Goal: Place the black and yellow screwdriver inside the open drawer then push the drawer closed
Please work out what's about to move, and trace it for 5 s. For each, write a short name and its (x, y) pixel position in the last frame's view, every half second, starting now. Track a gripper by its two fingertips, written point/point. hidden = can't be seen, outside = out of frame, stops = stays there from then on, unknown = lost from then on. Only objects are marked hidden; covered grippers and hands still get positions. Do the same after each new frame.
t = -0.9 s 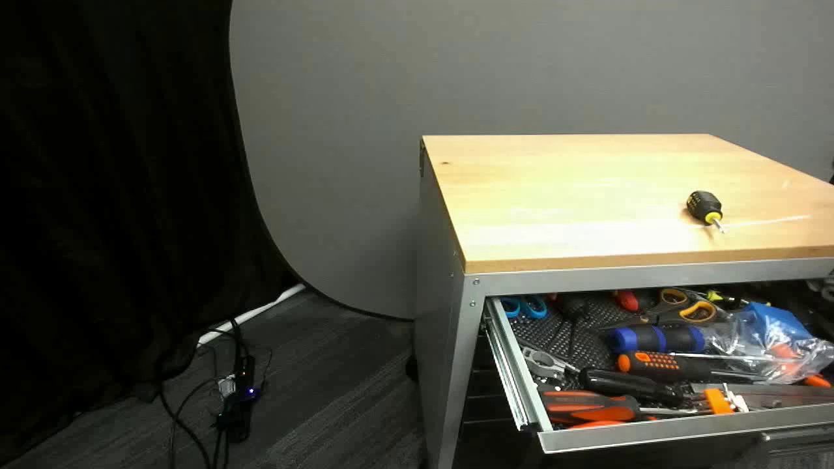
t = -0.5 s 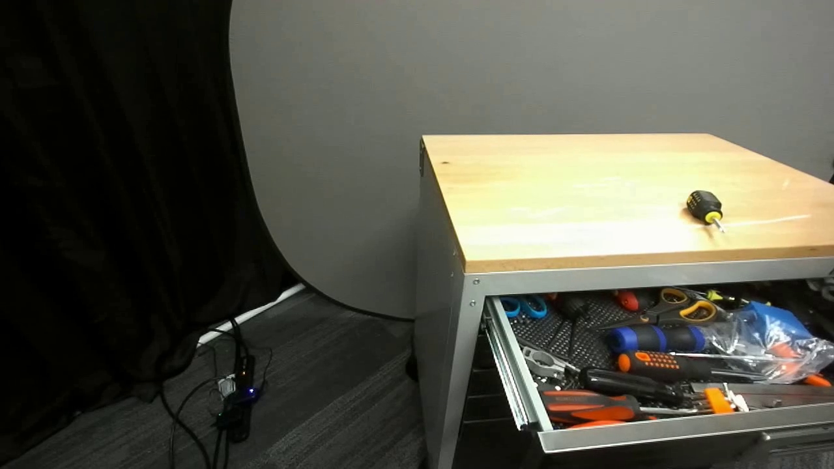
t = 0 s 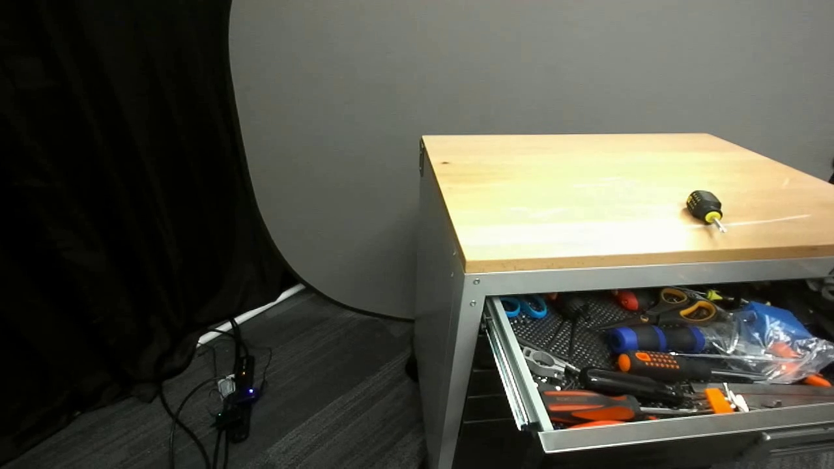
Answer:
gripper: outside outside (828, 213)/(751, 204) (757, 212)/(688, 199) (715, 215)/(664, 206) (703, 211)/(680, 208) (730, 216)/(673, 210) (725, 216)/(694, 212) (766, 224)/(731, 221) outside outside

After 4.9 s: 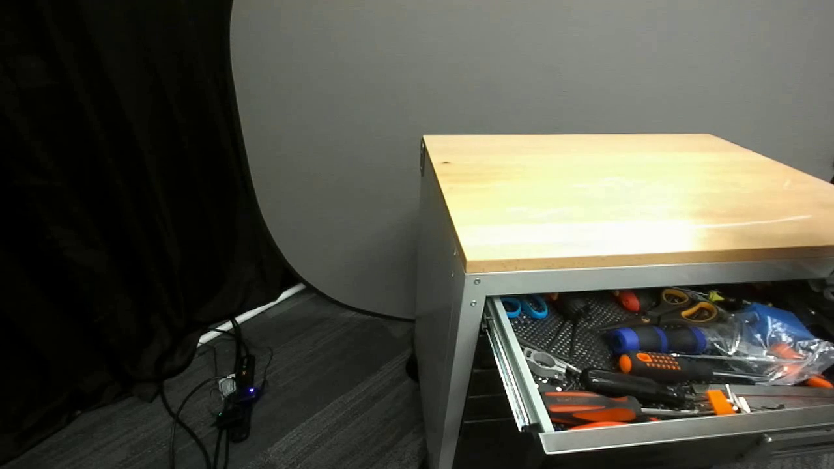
metal tool drawer: (678, 371) (678, 371) (678, 371) (674, 360) (670, 348) (666, 337) (661, 328) (657, 319) (653, 315) (650, 310) (648, 307)
gripper: outside outside outside outside outside outside (833, 322)/(833, 322) (819, 318)/(819, 318) (795, 308)/(794, 308) (782, 301)/(780, 300) outside/(806, 275)

